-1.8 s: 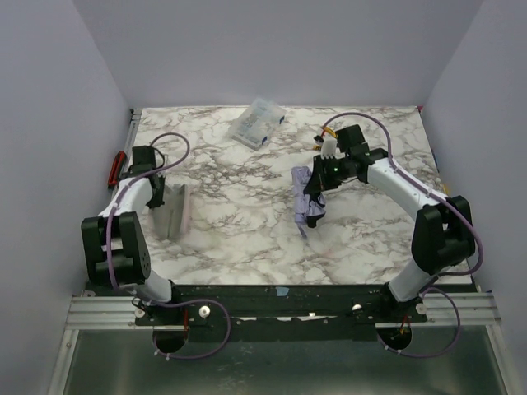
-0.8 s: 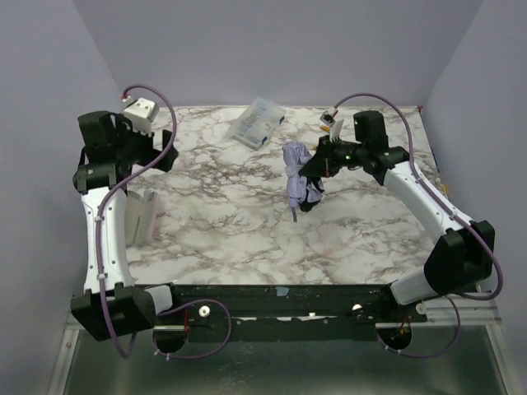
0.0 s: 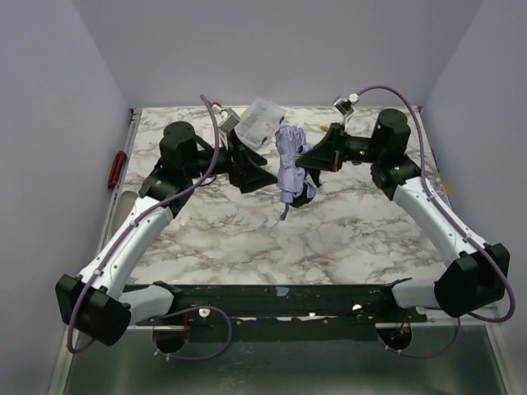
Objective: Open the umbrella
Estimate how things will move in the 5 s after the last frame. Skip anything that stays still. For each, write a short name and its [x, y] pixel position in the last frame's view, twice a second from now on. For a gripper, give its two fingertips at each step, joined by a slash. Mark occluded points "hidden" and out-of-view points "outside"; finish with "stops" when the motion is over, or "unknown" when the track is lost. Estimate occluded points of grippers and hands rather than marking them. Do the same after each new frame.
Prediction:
lavender and black folding umbrella: [294, 166] [294, 170] [294, 173] [294, 176] [293, 177] [294, 171] [296, 164] [299, 158] [317, 134] [336, 121] [330, 143]
robot's left gripper: [268, 162]/[278, 178] [279, 171]/[291, 180] [283, 177]/[286, 180] [286, 182]/[290, 187] [285, 184]/[291, 191] [280, 196]/[285, 206] [272, 207]/[279, 220] [280, 200]/[284, 208] [271, 223]/[273, 228] [267, 229]/[268, 233] [275, 176]/[282, 194]
robot's right gripper: [296, 161]/[296, 161] [292, 162]/[292, 162] [290, 163]/[294, 155] [284, 152]/[292, 148] [284, 153]/[286, 152] [285, 142]/[288, 141] [290, 134]/[292, 133] [291, 137]/[294, 135] [319, 98]/[321, 98] [349, 73]/[350, 74] [334, 109]/[335, 109]

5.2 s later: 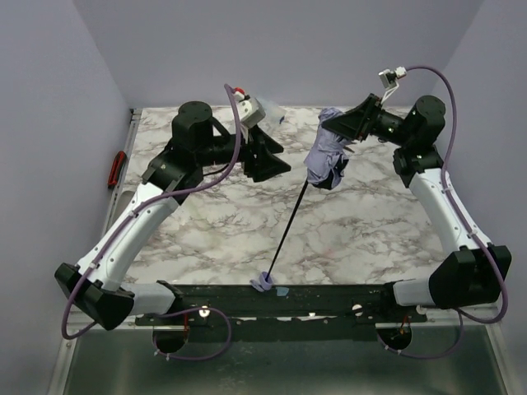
lavender and black folding umbrella: [324, 157] [315, 167] [311, 170] [310, 170] [309, 169] [309, 169] [307, 169] [310, 163] [311, 153] [313, 149] [316, 148]
robot's left gripper: [284, 151]/[291, 167] [300, 149]/[304, 154] [303, 153]/[307, 156] [303, 153]/[307, 155] [301, 152]/[306, 154] [304, 153]/[306, 154] [319, 161]/[319, 161] [322, 156]/[332, 176] [277, 147]/[292, 173] [279, 183]/[284, 190] [291, 185]/[292, 186]
robot's right gripper: [324, 121]/[326, 120] [312, 133]/[314, 131] [307, 134]/[310, 133] [305, 135]/[308, 134] [305, 133]/[308, 133] [306, 133]/[309, 132] [305, 132]/[309, 132] [306, 128]/[310, 129] [317, 112]/[321, 114] [321, 109]/[325, 113] [321, 113]/[324, 116]

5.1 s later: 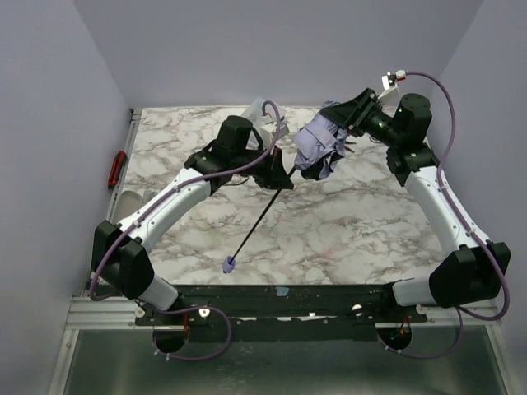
lavender and black folding umbrella: [316, 148] [266, 96] [266, 93] [270, 121] [277, 148] [282, 171] [287, 179] [298, 191] [301, 196] [290, 193] [290, 196]
robot's left gripper: [292, 184]/[293, 184] [273, 138]/[274, 138] [277, 129]/[277, 128] [284, 143]/[285, 141] [287, 160]/[288, 158] [264, 145]/[273, 124] [222, 118]/[242, 124] [262, 149]/[277, 166] [271, 165]/[285, 171] [218, 173]/[219, 173] [201, 171]/[216, 169]
robot's right gripper: [321, 111]/[326, 115] [345, 96]/[361, 101] [308, 154]/[320, 141] [285, 188]/[292, 160] [268, 181]/[270, 173] [269, 156]/[269, 156] [327, 90]/[327, 90] [308, 115]/[308, 115] [304, 124]/[304, 124] [310, 128]/[310, 128] [308, 132]/[308, 132]

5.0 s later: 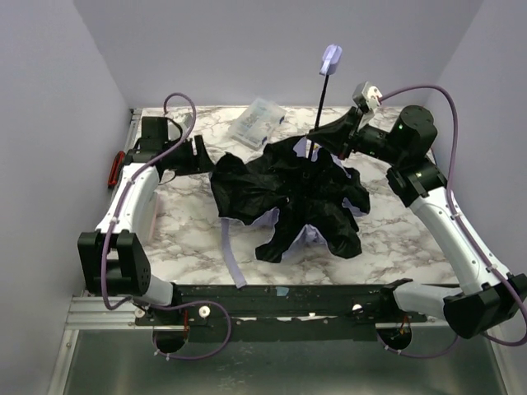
lavender and black folding umbrella: [290, 196] [285, 208] [278, 221] [271, 229] [273, 209] [272, 199] [272, 197] [267, 195] [261, 191] [258, 188] [259, 183]
robot's left gripper: [201, 170]/[217, 168] [265, 126]/[270, 153] [293, 165]/[291, 185] [283, 144]/[287, 152] [246, 130]/[255, 137] [280, 145]/[285, 166] [292, 155]/[293, 156] [282, 155]/[283, 157] [282, 165]/[283, 167] [269, 165]/[269, 167] [265, 153]/[266, 155]
robot's right gripper: [308, 133]/[308, 132] [297, 145]/[297, 145] [286, 155]/[286, 154] [278, 162]/[278, 162] [284, 142]/[284, 142] [288, 127]/[288, 127] [285, 128]/[286, 127] [300, 140]/[321, 125] [297, 170]/[306, 159] [339, 157]/[339, 157] [336, 144]/[349, 136]

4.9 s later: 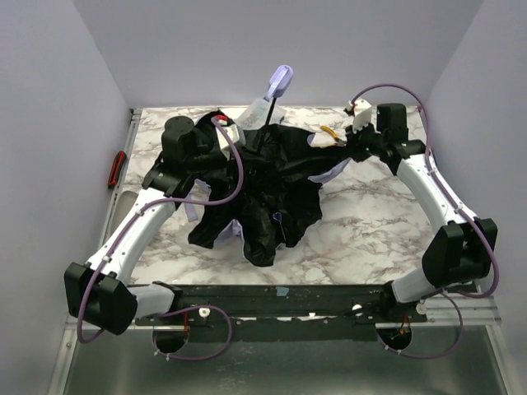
lavender and black folding umbrella: [258, 184] [263, 181] [261, 169] [259, 170] [265, 184] [267, 188] [269, 199] [269, 210] [273, 214] [275, 207] [278, 191]
robot's left gripper: [264, 156]/[265, 158] [268, 147]/[268, 148] [266, 125]/[267, 127] [262, 118]/[263, 119] [277, 137]/[278, 139] [274, 133]/[275, 135] [278, 147]/[278, 149] [285, 157]/[285, 159] [287, 163]/[287, 165] [287, 157]/[288, 162] [283, 156]/[286, 165]
robot's right gripper: [344, 150]/[346, 148] [306, 145]/[316, 136] [282, 203]/[283, 201] [294, 215]/[296, 208] [269, 172]/[275, 161] [284, 212]/[291, 198] [269, 149]/[281, 128] [266, 120]/[272, 109] [276, 85]/[279, 81] [277, 70]/[277, 70] [283, 56]/[283, 56]

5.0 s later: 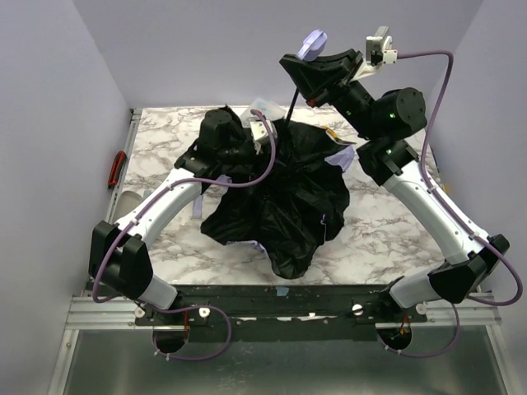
lavender and black folding umbrella: [278, 191] [282, 179] [282, 211] [282, 208] [282, 206] [280, 206] [283, 205] [285, 203] [276, 200] [276, 191] [263, 179]
robot's left gripper: [283, 156]/[286, 165] [276, 155]/[279, 167] [277, 142]/[280, 161] [283, 166]/[282, 175] [287, 173]/[286, 178] [286, 176]/[285, 181] [284, 175]/[283, 183] [284, 170]/[283, 180] [281, 171]/[281, 180] [281, 165]/[281, 170] [275, 160]/[275, 161]
robot's right gripper: [283, 56]/[283, 56] [280, 49]/[280, 48] [274, 74]/[275, 74] [271, 79]/[271, 79] [266, 80]/[266, 79] [258, 77]/[259, 77] [253, 80]/[253, 79] [253, 75]/[253, 75] [260, 59]/[260, 59] [262, 55]/[262, 54] [282, 85]/[297, 58]

